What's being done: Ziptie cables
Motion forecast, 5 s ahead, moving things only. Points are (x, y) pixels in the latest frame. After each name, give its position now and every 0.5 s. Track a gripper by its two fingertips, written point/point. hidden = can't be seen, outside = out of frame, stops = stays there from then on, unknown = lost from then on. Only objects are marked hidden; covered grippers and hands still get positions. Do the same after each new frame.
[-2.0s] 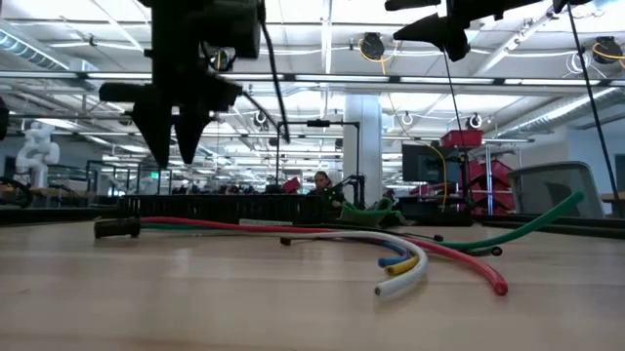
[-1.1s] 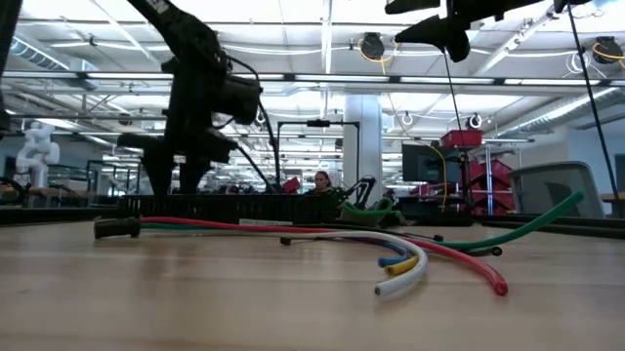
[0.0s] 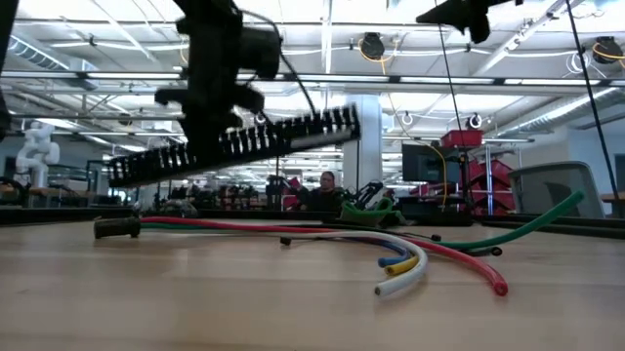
black slotted cable tray: (233, 146) (206, 107) (153, 187) (170, 210) (206, 212) (230, 211) (279, 215) (245, 216) stops
multicolored cable bundle: (342, 239) (342, 239) (342, 239) (335, 234) (327, 227) (344, 228) (391, 227) stops
robot's left gripper: (203, 165)/(203, 165) (150, 106)/(150, 106) outside (75, 235)/(75, 235) (191, 236)/(191, 236) (180, 232)/(180, 232) (221, 240)/(221, 240) (185, 246)/(185, 246) (191, 247)/(189, 247) (188, 245)/(170, 238) (225, 143)/(203, 125)
robot's right gripper: outside/(416, 20) (426, 10)/(435, 33) stops

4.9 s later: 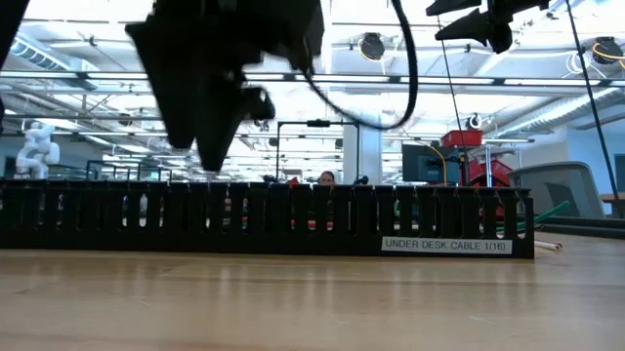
robot's left gripper: (213, 165)/(190, 147) (292, 118)/(297, 112) (244, 196)/(261, 195) (213, 218)/(232, 219) (216, 231)/(236, 232) (221, 236)/(227, 237) (270, 171)/(270, 171) (264, 174)/(268, 173) (231, 204)/(261, 203) (236, 216)/(272, 215) (227, 263)/(259, 268)
robot's right gripper: (426, 14)/(435, 37) (427, 14)/(436, 37) (427, 16)/(436, 38) (427, 12)/(434, 36) (427, 11)/(434, 35) (427, 11)/(434, 35) (440, 2)/(447, 25) (447, 3)/(454, 29) stops

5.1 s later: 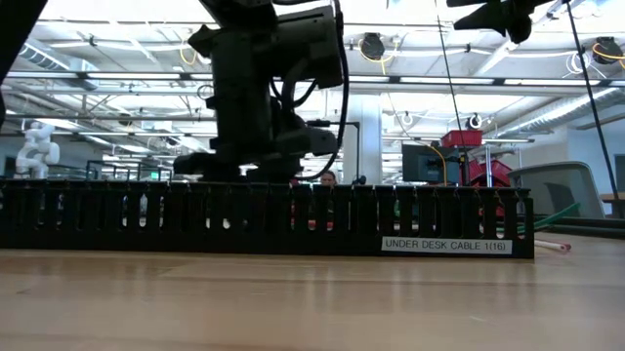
black slotted cable tray: (246, 218) (246, 218) (246, 218) (246, 218) (246, 218) (234, 216) (205, 212) (189, 216) stops
multicolored cable bundle: (398, 227) (431, 207) (464, 186) (509, 157) (550, 134) (531, 169) (490, 203) (462, 209) (446, 212) stops
robot's left gripper: (232, 273)/(253, 277) (251, 242)/(256, 243) (283, 161)/(286, 160) (371, 95)/(371, 90) (444, 78)/(445, 71) (356, 179)/(356, 175) (291, 205)/(290, 201) (284, 169)/(283, 165) (230, 167)/(227, 165) (242, 169)/(240, 167) (242, 169)/(239, 168)
robot's right gripper: (447, 5)/(454, 27) (447, 5)/(454, 27) (447, 5)/(454, 27) (447, 5)/(454, 28) (444, 20)/(453, 39) (445, 26)/(455, 44) (446, 30)/(456, 47) (446, 36)/(457, 51) (445, 47)/(456, 59) (466, 121)/(470, 137) (453, 195)/(453, 206)

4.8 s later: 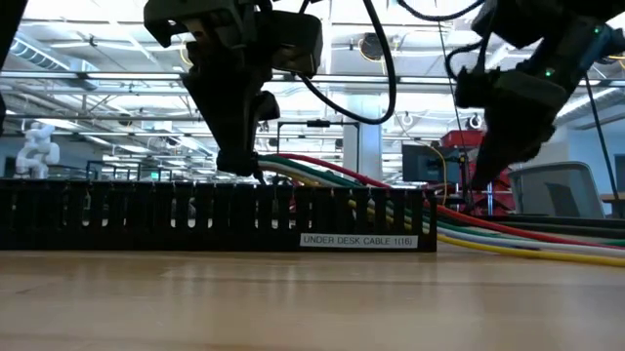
black slotted cable tray: (187, 216) (187, 216) (187, 216) (187, 216) (187, 216) (187, 216) (185, 216) (182, 216) (176, 216) (169, 216) (161, 216)
multicolored cable bundle: (443, 216) (444, 216) (446, 217) (447, 216) (448, 215) (449, 214) (442, 205) (435, 200) (426, 212) (418, 218) (409, 220)
robot's left gripper: (242, 169)/(240, 167) (243, 170)/(241, 169) (247, 171)/(245, 170) (248, 172)/(245, 171) (252, 171)/(250, 170) (250, 172)/(248, 172) (242, 149)/(241, 147) (234, 144)/(233, 142) (212, 175)/(210, 173) (207, 176)/(206, 175) (192, 178)/(190, 177)
robot's right gripper: (470, 181)/(471, 189) (448, 207)/(446, 212) (432, 222)/(433, 225) (433, 250)/(434, 247) (457, 243)/(457, 243) (464, 206)/(464, 206) (476, 186)/(476, 186) (477, 188)/(477, 188) (490, 190)/(486, 195) (460, 141)/(446, 169) (430, 72)/(413, 112)

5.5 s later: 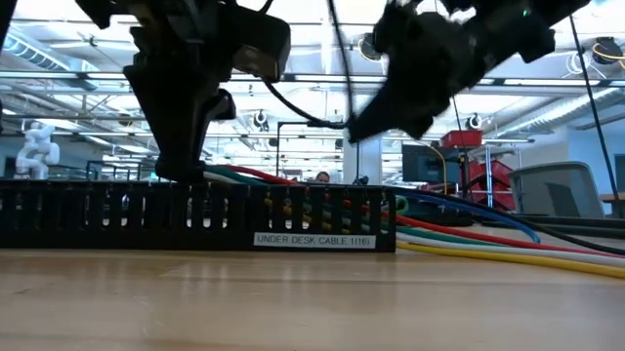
multicolored cable bundle: (400, 222) (400, 224) (405, 224) (408, 224) (419, 221) (414, 215) (391, 210) (378, 218) (376, 223) stops
robot's left gripper: (185, 177)/(183, 175) (191, 177)/(187, 176) (200, 177)/(196, 176) (204, 176)/(200, 176) (229, 160)/(227, 161) (213, 156)/(211, 157) (167, 136)/(164, 134) (150, 171)/(148, 171) (148, 189)/(146, 189) stops
robot's right gripper: (348, 133)/(350, 144) (341, 192)/(343, 202) (346, 211)/(348, 210) (366, 240)/(366, 240) (378, 241)/(378, 241) (381, 209)/(381, 209) (383, 207)/(383, 207) (393, 184)/(393, 184) (430, 192)/(430, 192) (415, 244)/(415, 244) (386, 212)/(386, 212)

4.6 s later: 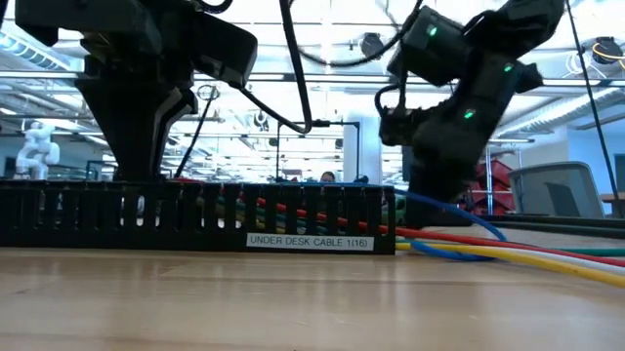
black slotted cable tray: (147, 216) (147, 216) (147, 216) (147, 216) (147, 216) (147, 216) (144, 216) (136, 216) (137, 216) (172, 214) (177, 214)
multicolored cable bundle: (376, 228) (376, 228) (378, 221) (376, 228) (376, 230) (375, 225) (368, 215) (350, 235) (348, 239) (376, 238) (380, 237)
robot's left gripper: (147, 189)/(145, 189) (146, 189)/(144, 189) (148, 189)/(146, 189) (148, 189)/(146, 189) (149, 189)/(146, 189) (148, 189)/(146, 189) (147, 189)/(145, 189) (138, 189)/(135, 189) (139, 189)/(136, 189) (195, 191)/(195, 191) (205, 190)/(205, 191)
robot's right gripper: (404, 234)/(404, 234) (387, 207)/(387, 207) (480, 144)/(480, 144) (611, 138)/(611, 138) (430, 222)/(430, 222) (462, 228)/(462, 228) (496, 1)/(496, 1) outside (347, 131)/(347, 131) (360, 149)/(360, 149) (335, 150)/(335, 150)

